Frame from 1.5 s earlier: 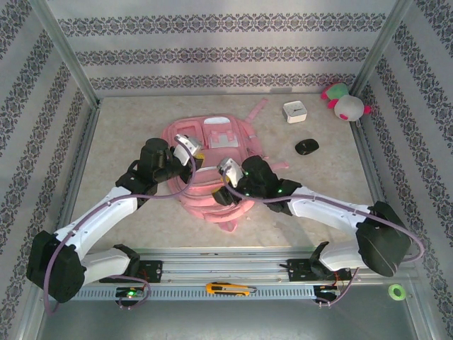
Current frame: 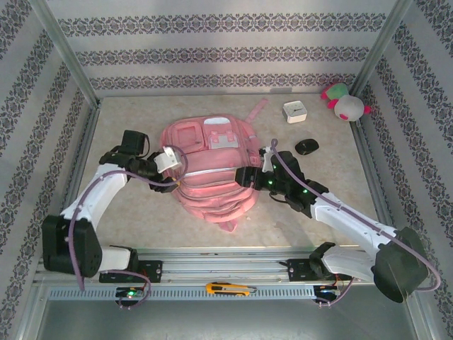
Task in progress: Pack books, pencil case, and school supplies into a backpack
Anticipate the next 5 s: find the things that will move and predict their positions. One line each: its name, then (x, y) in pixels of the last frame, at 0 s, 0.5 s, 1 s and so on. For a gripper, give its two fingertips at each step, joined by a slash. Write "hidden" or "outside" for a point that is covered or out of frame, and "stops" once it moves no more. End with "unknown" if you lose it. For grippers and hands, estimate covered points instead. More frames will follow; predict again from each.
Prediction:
pink backpack: (211, 167) (211, 167) (211, 167) (211, 167) (211, 167) (209, 167) (202, 165) (195, 163) stops
robot's left gripper: (174, 166)/(180, 183) (179, 169)/(179, 182) (180, 179)/(180, 186) (179, 178)/(181, 190) (182, 178)/(184, 181) (186, 184)/(186, 185) (195, 198)/(196, 203) (190, 182)/(194, 200) (187, 178)/(188, 190) (189, 179)/(189, 182) (190, 178)/(190, 181)
robot's right gripper: (235, 173)/(247, 174) (235, 183)/(247, 184) (236, 184)/(248, 186) (235, 189)/(247, 193) (236, 193)/(247, 197) (234, 196)/(244, 200) (231, 183)/(238, 187) (243, 165)/(251, 168) (221, 192)/(230, 186) (202, 205)/(208, 193) (200, 202)/(206, 190)

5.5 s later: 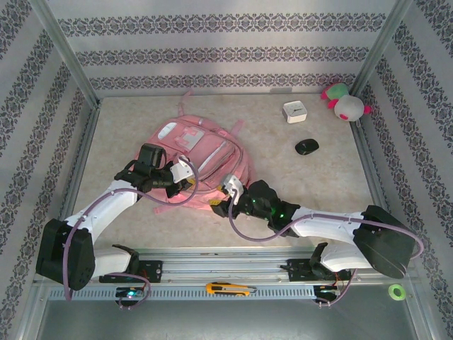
pink backpack: (196, 162) (196, 162) (196, 162) (196, 163) (197, 163) (210, 157) (213, 159) (215, 160) (217, 161) stops
robot's left gripper: (195, 180)/(195, 182) (196, 181)/(196, 182) (196, 180)/(197, 181) (191, 175)/(196, 186) (157, 177)/(169, 173) (167, 171)/(177, 164) (172, 147)/(182, 151) (203, 173)/(203, 192) (208, 177)/(208, 189) (211, 183)/(211, 184) (213, 182)/(213, 182)
robot's right gripper: (209, 200)/(217, 188) (200, 188)/(206, 179) (215, 177)/(215, 177) (224, 181)/(224, 181) (221, 188)/(221, 188) (210, 193)/(210, 193) (215, 188)/(215, 188) (216, 190)/(216, 190) (215, 191)/(215, 191) (216, 189)/(216, 189) (218, 188)/(218, 188)

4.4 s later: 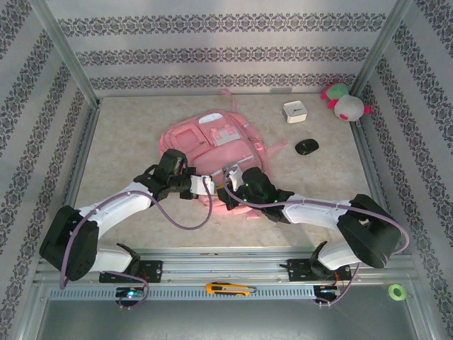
pink backpack: (217, 161) (216, 163) (215, 166) (214, 168) (214, 171) (213, 172) (214, 171) (215, 170) (214, 171) stops
robot's left gripper: (211, 183)/(211, 185) (213, 182)/(213, 182) (205, 180)/(205, 181) (216, 178)/(217, 196) (229, 183)/(229, 185) (218, 185)/(218, 186) (224, 177)/(228, 198) (237, 176)/(241, 187) (235, 184)/(235, 185) (228, 187)/(229, 189) (187, 164)/(207, 175)
robot's right gripper: (216, 189)/(216, 189) (216, 189)/(219, 187) (238, 182)/(238, 182) (236, 189)/(236, 189) (238, 187)/(238, 187) (249, 174)/(249, 174) (255, 167)/(255, 167) (252, 168)/(252, 168) (249, 171)/(249, 171) (246, 175)/(246, 175) (259, 171)/(270, 171)

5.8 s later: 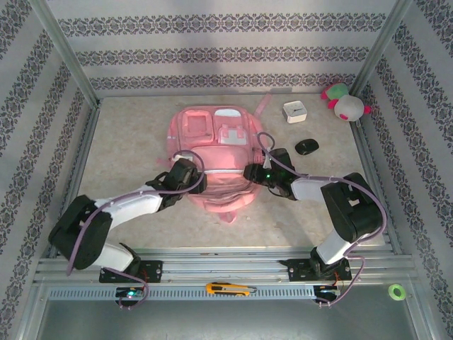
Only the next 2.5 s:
pink backpack: (216, 157) (226, 152) stops
robot's left gripper: (188, 179)/(204, 179) (165, 143)/(190, 143) (136, 170)/(161, 171) (129, 154)/(154, 152) (132, 156)/(156, 155) (132, 156)/(156, 155)
robot's right gripper: (245, 170)/(252, 172) (273, 143)/(293, 148) (296, 167)/(321, 169) (292, 158)/(315, 158) (295, 152)/(319, 153) (294, 152)/(319, 153)

